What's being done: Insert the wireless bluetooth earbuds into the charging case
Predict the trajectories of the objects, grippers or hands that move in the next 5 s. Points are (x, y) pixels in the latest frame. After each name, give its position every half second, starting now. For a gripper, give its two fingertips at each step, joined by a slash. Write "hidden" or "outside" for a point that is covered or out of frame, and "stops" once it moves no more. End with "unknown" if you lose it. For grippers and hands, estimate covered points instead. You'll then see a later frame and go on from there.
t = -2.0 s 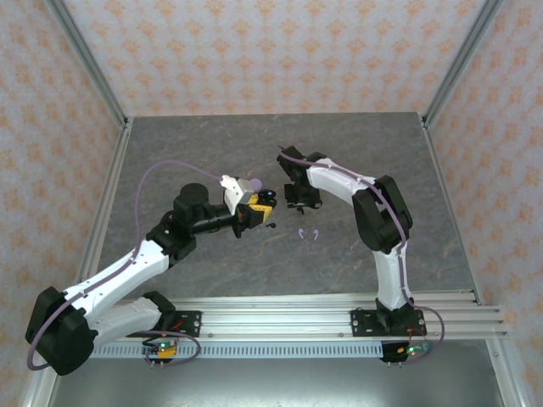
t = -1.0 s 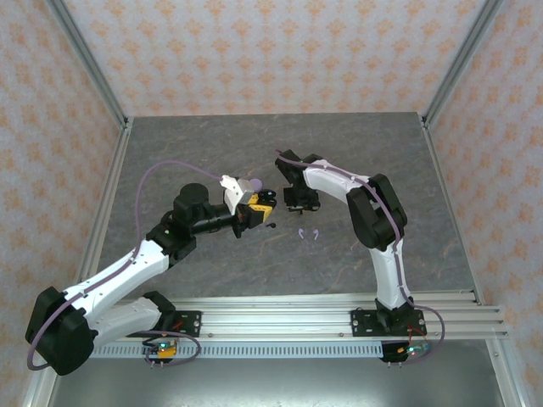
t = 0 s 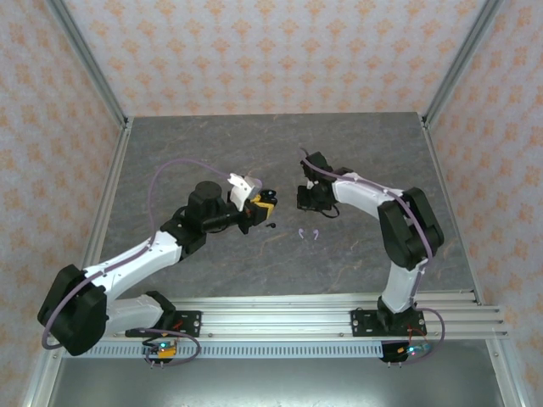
black charging case: (268, 198) (270, 199) (275, 198) (279, 197) (280, 194) stops
robot's left gripper: (268, 202)/(272, 206) (269, 203)/(273, 206) (276, 205)/(279, 208) (281, 202)/(284, 205) (282, 200)/(285, 203) stops
robot's right gripper: (302, 205)/(307, 206) (301, 195)/(305, 196) (293, 188)/(297, 188) (286, 189)/(290, 189) (285, 189)/(289, 188) (284, 188)/(288, 188) (283, 189)/(287, 189) (283, 189)/(288, 188) (283, 189)/(288, 188) (281, 190)/(289, 190) (282, 192)/(291, 191)

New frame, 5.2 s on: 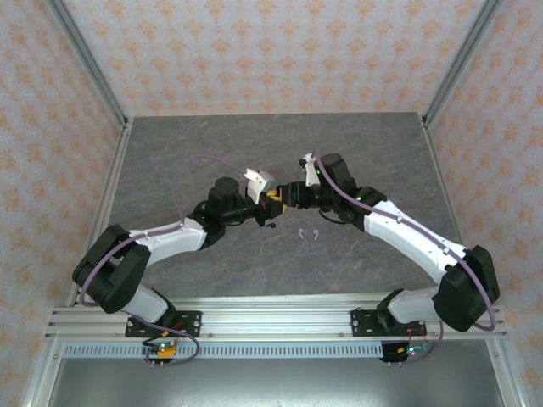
black charging case: (281, 192) (282, 193) (280, 194) (260, 190) (237, 197) (234, 198) (231, 199) (229, 200) (226, 201) (224, 201) (231, 203)
black earbud: hidden hidden (270, 244) (262, 250) (262, 250) (262, 250) (262, 251) (261, 251) (261, 251) (260, 251) (282, 228)
robot's left gripper: (284, 198)/(287, 201) (285, 198)/(288, 202) (282, 200)/(286, 203) (260, 196)/(265, 199) (236, 201)/(241, 204) (230, 205)/(235, 208) (229, 205)/(234, 207) (229, 205)/(234, 207) (228, 205)/(233, 207) (224, 206)/(230, 208) (229, 208)/(234, 210)
robot's right gripper: (282, 193)/(292, 192) (280, 195)/(289, 194) (287, 192)/(296, 191) (296, 208)/(305, 207) (273, 237)/(283, 237) (256, 247)/(264, 246) (259, 254)/(270, 253) (255, 248)/(264, 248) (254, 248)/(262, 247) (257, 248)/(262, 247) (277, 229)/(282, 229)

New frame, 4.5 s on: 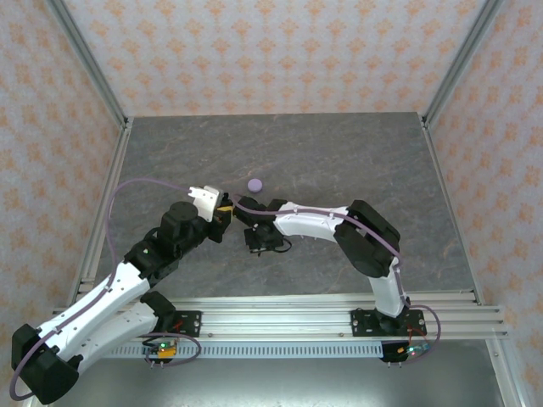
black charging case: (224, 201) (231, 203) (239, 205) (240, 206) (241, 206) (242, 207) (242, 207) (242, 207) (244, 208) (246, 209) (248, 210)
black earbud: (260, 251) (282, 228) (310, 206) (311, 210) (310, 210) (310, 210) (305, 209) stops
robot's left gripper: (224, 206)/(230, 208) (229, 208)/(234, 210) (238, 210)/(243, 212) (240, 211)/(244, 213) (240, 212)/(245, 214) (241, 212)/(245, 214) (241, 212)/(245, 214) (241, 212)/(245, 214) (241, 212)/(245, 214) (241, 211)/(246, 214) (247, 216)/(252, 218)
robot's right gripper: (257, 248)/(262, 247) (277, 230)/(282, 230) (307, 202)/(312, 203) (308, 208)/(312, 208) (303, 208)/(315, 207) (307, 211)/(318, 211) (298, 206)/(308, 206) stops

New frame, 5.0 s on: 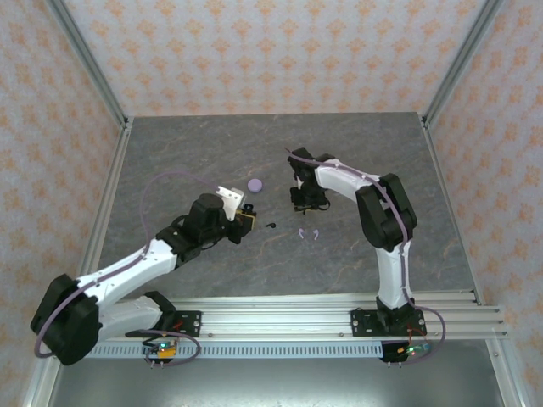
black charging case: (248, 210) (265, 205) (281, 199) (293, 192) (294, 192) (295, 192) (295, 192) (295, 192) (298, 194) stops
robot's left gripper: (247, 216)/(252, 218) (270, 211)/(274, 213) (283, 202)/(286, 204) (296, 198)/(299, 201) (299, 197)/(302, 200) (299, 198)/(302, 200) (299, 197)/(302, 199) (299, 197)/(302, 199) (301, 200)/(304, 202) stops
robot's right gripper: (301, 210)/(306, 209) (307, 206)/(312, 206) (304, 187)/(308, 188) (297, 184)/(302, 184) (298, 184)/(303, 183) (298, 184)/(303, 184) (299, 187)/(303, 186) (296, 189)/(303, 189) (295, 191)/(306, 190) (297, 193)/(308, 192) (300, 193)/(312, 192)

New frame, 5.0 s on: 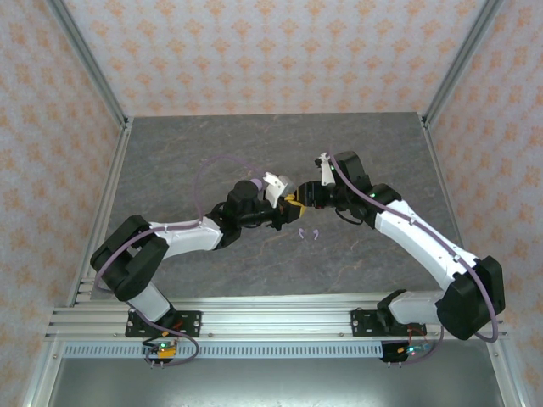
black charging case: (301, 197) (298, 197) (294, 197) (290, 197) (266, 201) (259, 202) (253, 203) stops
black earbud: hidden hidden hidden (294, 199) (271, 203) (263, 204) (257, 204) stops
robot's left gripper: (302, 202)/(305, 205) (301, 202)/(304, 206) (301, 202)/(304, 205) (290, 202)/(293, 206) (267, 206)/(271, 210) (255, 208)/(260, 212) (254, 208)/(258, 211) (253, 207)/(257, 210) stops
robot's right gripper: (300, 193)/(312, 192) (304, 193)/(314, 193) (304, 191)/(314, 191) (324, 187)/(335, 188) (301, 214)/(311, 214) (275, 228)/(283, 227) (267, 232)/(272, 231) (273, 222)/(276, 222) (277, 221)/(282, 220) (268, 211)/(278, 209) (267, 216)/(277, 214)

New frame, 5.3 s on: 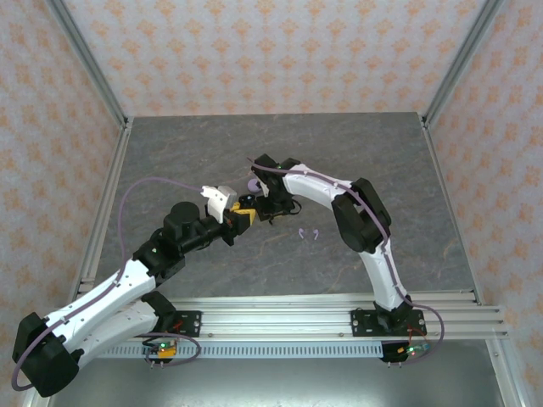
black charging case: (248, 203) (248, 203) (248, 203) (248, 203) (248, 203) (248, 203) (248, 203) (248, 203) (249, 204) (257, 208) (269, 206)
black earbud: (252, 204) (252, 204) (252, 204) (252, 204) (252, 204) (252, 204) (252, 204) (252, 204) (254, 207) (262, 210) (274, 208)
black earbud: (271, 221) (271, 221) (271, 220) (278, 218) (297, 211) (302, 209) (302, 209) (301, 209) (302, 210) (306, 211) (306, 208)
robot's left gripper: (249, 208)/(253, 211) (249, 208)/(253, 211) (249, 208)/(253, 211) (249, 208)/(253, 211) (249, 208)/(253, 211) (249, 208)/(253, 211) (249, 208)/(253, 211) (249, 208)/(253, 211) (249, 209)/(253, 212) (257, 217)/(261, 219) (271, 211)/(275, 213)
robot's right gripper: (265, 219)/(275, 216) (266, 220)/(275, 217) (268, 219)/(275, 217) (275, 215)/(281, 215) (301, 207)/(306, 207) (300, 206)/(309, 206) (298, 207)/(307, 206) (299, 207)/(306, 206) (301, 207)/(306, 206) (303, 206)/(308, 207) (309, 205)/(313, 207)

